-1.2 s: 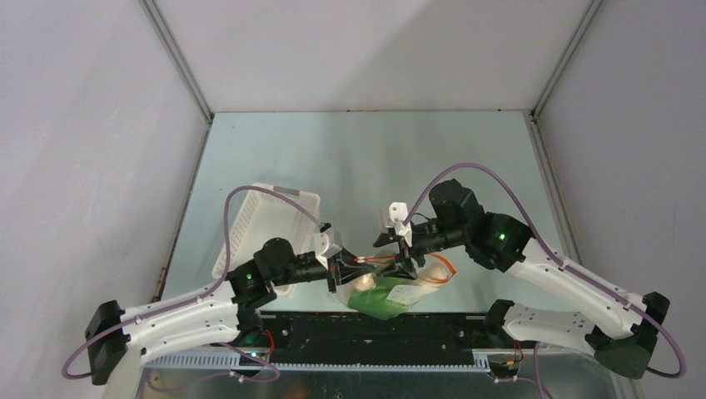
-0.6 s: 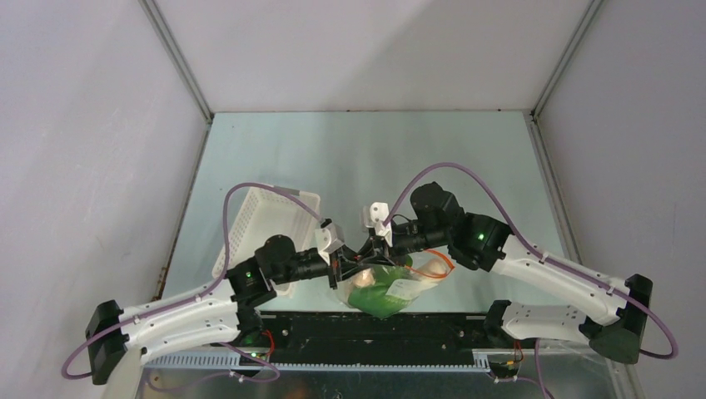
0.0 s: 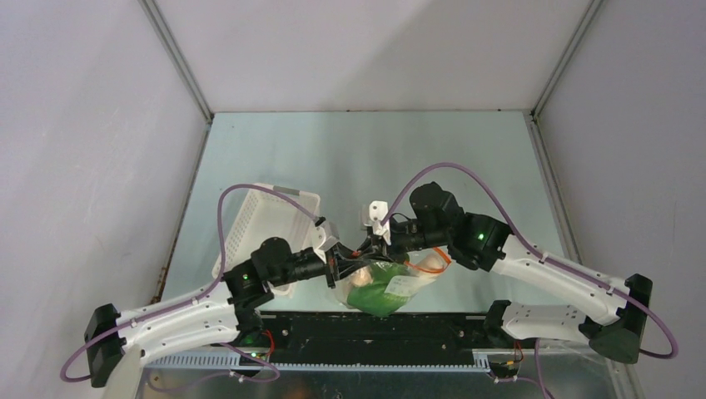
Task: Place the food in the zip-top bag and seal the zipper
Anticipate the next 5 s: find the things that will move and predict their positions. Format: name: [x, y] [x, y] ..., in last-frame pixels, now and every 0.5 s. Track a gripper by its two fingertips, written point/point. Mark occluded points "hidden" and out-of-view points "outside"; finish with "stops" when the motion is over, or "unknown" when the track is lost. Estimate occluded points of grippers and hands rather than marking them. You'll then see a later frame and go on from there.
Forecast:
left gripper: [370, 259]/[370, 263] [371, 258]/[371, 265] [373, 258]/[373, 267] [374, 257]/[374, 269] [376, 256]/[375, 271] [378, 256]/[377, 273] [379, 255]/[378, 275] [381, 255]/[380, 277] [382, 254]/[381, 279] stops
right gripper: [357, 255]/[364, 260] [361, 256]/[367, 261] [365, 257]/[370, 262] [368, 258]/[373, 263] [372, 259]/[376, 264] [375, 260]/[379, 265] [379, 261]/[383, 266] [383, 262]/[386, 267] [386, 263]/[389, 268] [390, 264]/[392, 269] [394, 265]/[395, 270]

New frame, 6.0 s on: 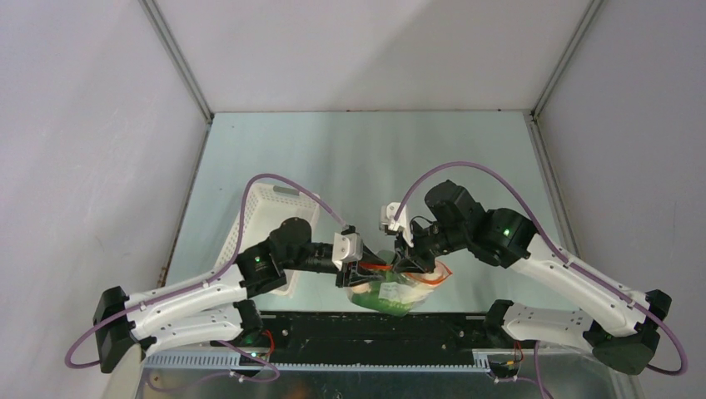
clear zip-top bag of vegetables with red zipper: [395, 283] [390, 285] [385, 284] [386, 278] [387, 277] [387, 278] [384, 282] [382, 285] [379, 282] [380, 279] [386, 272]
left gripper: [387, 263]/[386, 273] [381, 267]/[381, 270] [375, 265]/[375, 268] [373, 263]/[373, 266] [369, 263]/[369, 267] [368, 265]/[368, 269] [368, 268]/[368, 272] [367, 269]/[367, 272] [359, 247]/[367, 273] [359, 237]/[371, 262] [372, 247]/[377, 261]
right gripper: [392, 267]/[394, 271] [394, 265]/[396, 270] [400, 260]/[402, 264] [412, 253]/[414, 257] [425, 245]/[428, 249] [429, 240]/[433, 247] [426, 250]/[428, 255] [426, 258]/[427, 262] [415, 247]/[416, 250] [406, 238]/[407, 242] [408, 233]/[409, 236]

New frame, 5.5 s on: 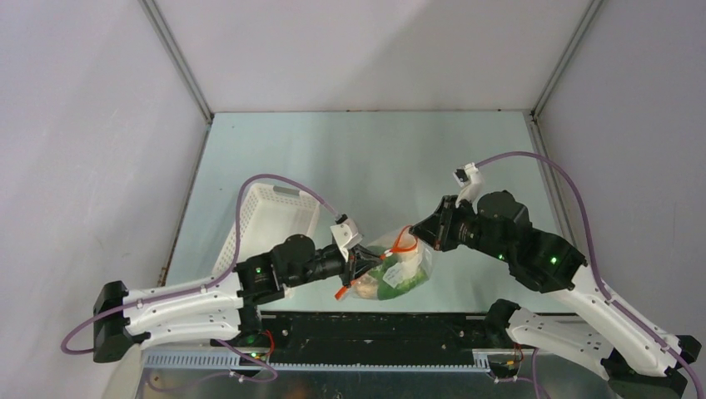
clear zip-top bag of vegetables with red zipper: [390, 267] [390, 267] [381, 275] [378, 278] [376, 278] [375, 278] [375, 278] [374, 277] [373, 276] [375, 265] [375, 231]
left gripper: [383, 257]/[383, 260] [382, 256]/[382, 260] [375, 258]/[375, 261] [373, 259]/[373, 263] [371, 260]/[371, 263] [371, 260]/[371, 263] [370, 260]/[370, 263] [366, 259]/[366, 263] [362, 256]/[362, 260] [358, 246]/[359, 249] [350, 215]/[352, 218]
right gripper: [409, 228]/[410, 231] [424, 222]/[411, 233] [390, 244]/[393, 256] [380, 251]/[384, 260] [376, 254]/[379, 261] [376, 255]/[379, 261] [374, 254]/[378, 261] [378, 252]/[381, 257] [402, 242]/[404, 246] [407, 228]/[408, 233] [396, 193]/[395, 199]

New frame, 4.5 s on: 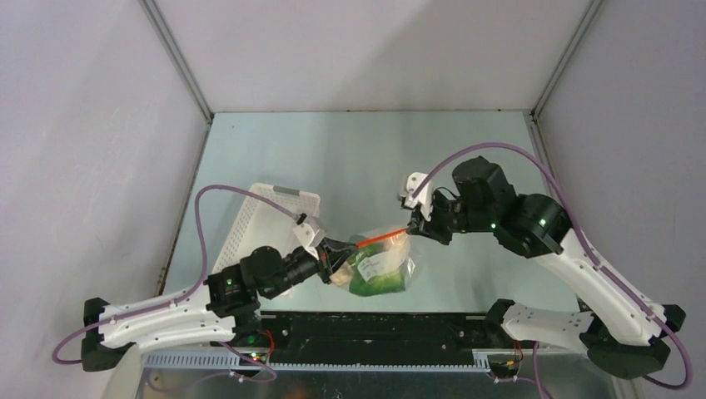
clear zip-top bag of vegetables with red zipper: [375, 263] [375, 227] [385, 196] [417, 188] [449, 181] [440, 183] stops
left gripper: [357, 245]/[359, 248] [350, 212]/[351, 215] [371, 174]/[372, 178] [354, 192]/[348, 209] [335, 211]/[322, 241] [308, 216]/[303, 241] [254, 188]/[282, 198] [229, 187]/[259, 198] [225, 187]/[256, 197] [226, 189]/[259, 198] [239, 191]/[267, 202]
right gripper: [407, 227]/[408, 231] [395, 190]/[394, 195] [423, 150]/[422, 153] [410, 168]/[419, 179] [397, 187]/[415, 207] [385, 192]/[405, 219] [488, 175]/[506, 187] [505, 196]/[522, 210] [506, 199]/[522, 213] [502, 204]/[519, 217] [499, 205]/[516, 217]

